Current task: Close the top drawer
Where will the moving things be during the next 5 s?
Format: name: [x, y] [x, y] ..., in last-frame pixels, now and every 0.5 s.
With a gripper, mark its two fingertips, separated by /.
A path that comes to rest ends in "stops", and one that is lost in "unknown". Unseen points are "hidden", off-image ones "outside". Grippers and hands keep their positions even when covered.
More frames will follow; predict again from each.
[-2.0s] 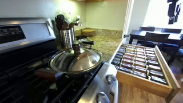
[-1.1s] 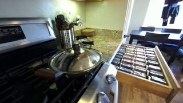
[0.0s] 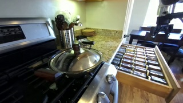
wooden spice drawer: [142, 66] [142, 66] [142, 66] [142, 66] [142, 66] [142, 66] [142, 66] [140, 66] [136, 65] [131, 64] [128, 63]
gripper: [164, 39]/[154, 41] [163, 47]/[150, 48] [169, 57]/[155, 57] [174, 61]/[160, 60] [173, 62]/[159, 61] [171, 64]/[157, 62] [167, 66]/[153, 64] [166, 67]/[153, 63] [158, 64]/[146, 60] [149, 58]/[139, 55] [144, 53]/[134, 51]

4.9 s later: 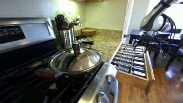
gripper: [144, 53]/[134, 51] [148, 54]/[137, 53] [148, 54]/[137, 53] [148, 57]/[137, 56] [148, 61]/[136, 60] [152, 62]/[139, 61] [155, 63]/[142, 62] [154, 61]/[142, 59] [154, 61]/[142, 59] [153, 61]/[141, 59] [153, 64]/[141, 61]

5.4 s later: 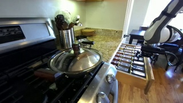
wooden spice drawer: [127, 63] [124, 62] [119, 61] [115, 60] [111, 59] [110, 59] [110, 59] [110, 59] [110, 59] [109, 59] [108, 58]
gripper: [149, 64]/[138, 62] [145, 64]/[134, 61] [137, 62]/[128, 59] [131, 60]/[122, 57] [127, 59]/[119, 56] [127, 59]/[120, 56] [129, 57]/[127, 56] [135, 61]/[135, 61] [132, 62]/[131, 62] [126, 61]/[126, 61] [124, 61]/[123, 61]

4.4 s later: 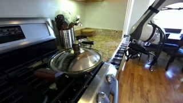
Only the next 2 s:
wooden spice drawer: [110, 59] [108, 58] [106, 58] stops
gripper: [127, 61]/[126, 61] [124, 61]/[124, 61] [120, 60]/[120, 60] [123, 61]/[120, 59] [134, 61]/[125, 58]

